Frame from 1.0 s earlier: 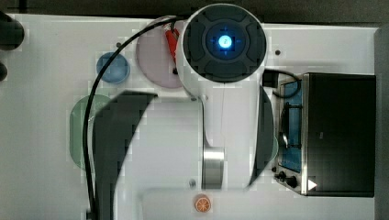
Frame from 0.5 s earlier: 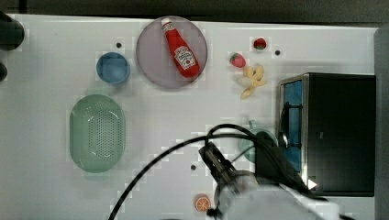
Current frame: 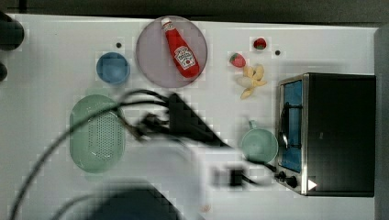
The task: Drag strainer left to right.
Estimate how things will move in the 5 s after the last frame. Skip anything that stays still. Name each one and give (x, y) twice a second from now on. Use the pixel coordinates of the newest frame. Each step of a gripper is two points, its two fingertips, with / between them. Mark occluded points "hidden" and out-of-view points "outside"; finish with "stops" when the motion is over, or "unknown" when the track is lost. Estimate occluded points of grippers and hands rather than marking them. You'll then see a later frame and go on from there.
green oval strainer: (97, 133) (97, 133) (97, 133) (97, 133) (97, 132) (100, 130) (104, 131) (117, 135) (137, 133) (162, 132) (190, 135)
gripper: (189, 160)/(156, 126) (98, 156)/(75, 131) (76, 150)/(66, 123) (94, 147)/(91, 121) (105, 146)/(104, 122) (121, 138)/(121, 114) (126, 138)/(126, 113) (140, 145)/(141, 121) (156, 139)/(158, 115) (178, 141)/(179, 117) (205, 145)/(207, 121)

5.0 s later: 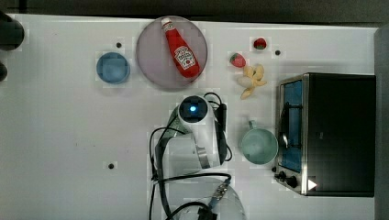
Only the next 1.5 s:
green oval strainer: (193, 136) (201, 136) (208, 137) (213, 138)
gripper: (206, 145)/(208, 121) (220, 144)/(222, 120) (224, 148)/(224, 124) (207, 146)/(196, 119)

